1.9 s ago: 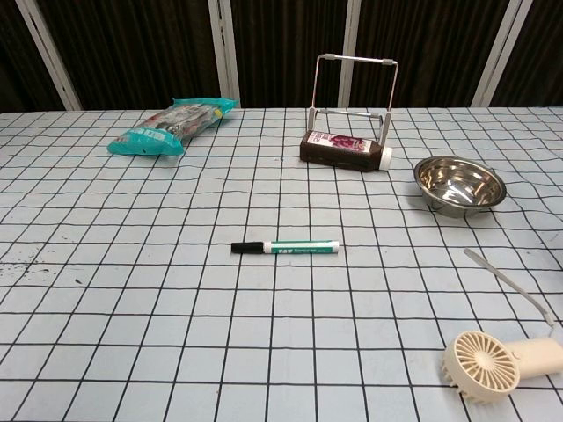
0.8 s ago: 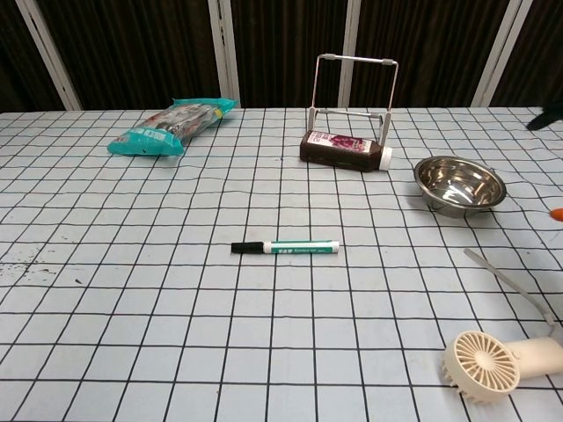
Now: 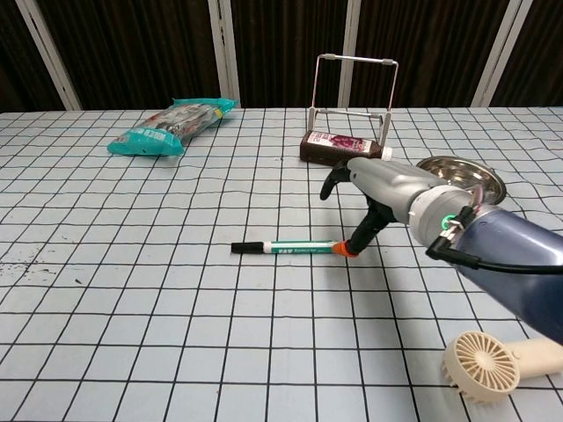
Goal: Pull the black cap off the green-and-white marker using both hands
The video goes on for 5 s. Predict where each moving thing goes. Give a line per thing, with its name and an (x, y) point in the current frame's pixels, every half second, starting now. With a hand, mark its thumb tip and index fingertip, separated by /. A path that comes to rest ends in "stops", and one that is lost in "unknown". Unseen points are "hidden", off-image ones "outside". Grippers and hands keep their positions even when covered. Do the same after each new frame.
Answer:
green-and-white marker: (292, 247) (292, 247) (292, 247) (292, 246) (293, 248) (292, 239) (304, 195) (312, 141) (229, 140) (172, 132) (156, 120)
black marker cap: (247, 248) (247, 248) (247, 247) (246, 248) (247, 247) (245, 240) (250, 193) (246, 141) (162, 140) (101, 131) (82, 119)
right robot hand: (335, 248)/(323, 197) (326, 257)/(319, 223) (316, 252)/(312, 232) (313, 252)/(311, 235) (313, 255)/(313, 241) (313, 246)/(314, 232) (328, 205)/(329, 188) (346, 149)/(346, 130) (264, 147)/(267, 129) (208, 140)/(213, 122) (195, 129)/(200, 111)

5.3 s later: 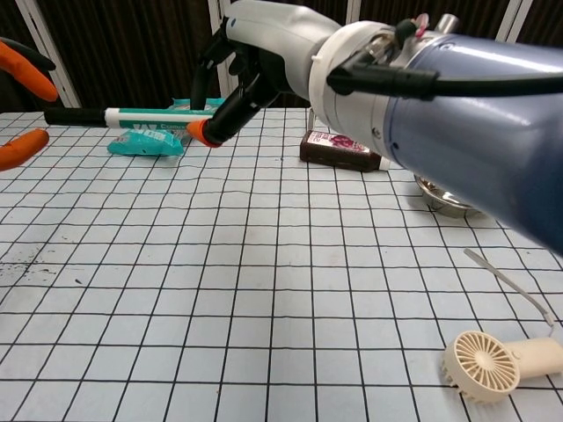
green-and-white marker: (150, 119) (159, 120) (165, 115) (169, 115) (174, 115) (177, 116) (194, 123) (251, 153) (319, 192) (351, 224) (353, 261)
black marker cap: (75, 117) (85, 119) (91, 112) (94, 111) (99, 112) (96, 113) (67, 113) (21, 145) (22, 194) (69, 223) (92, 245)
left robot hand: (44, 135)/(53, 96) (55, 137)/(61, 105) (72, 128)/(77, 99) (88, 128)/(93, 99) (98, 127)/(101, 101) (92, 127)/(95, 102) (62, 127)/(65, 102) (28, 134)/(32, 108) outside (51, 226)/(58, 196) (31, 227)/(34, 145)
right robot hand: (190, 128)/(196, 109) (199, 130)/(205, 111) (204, 124)/(210, 106) (208, 124)/(214, 105) (213, 124)/(218, 106) (217, 126)/(222, 108) (233, 135)/(238, 117) (284, 164)/(287, 147) (346, 202)/(347, 186) (377, 233)/(375, 215) (400, 256)/(386, 223)

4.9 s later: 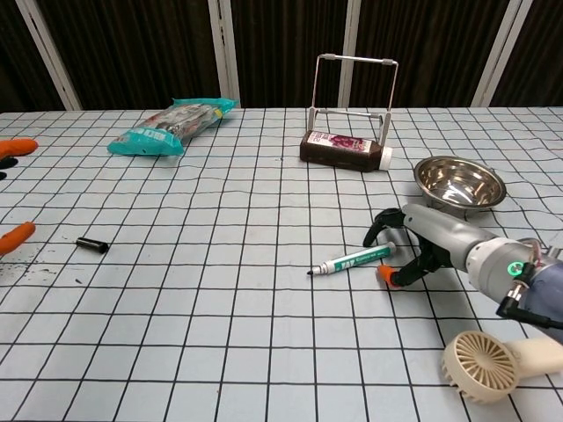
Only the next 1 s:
right robot hand: (381, 270)/(366, 244) (476, 202)/(467, 136) outside

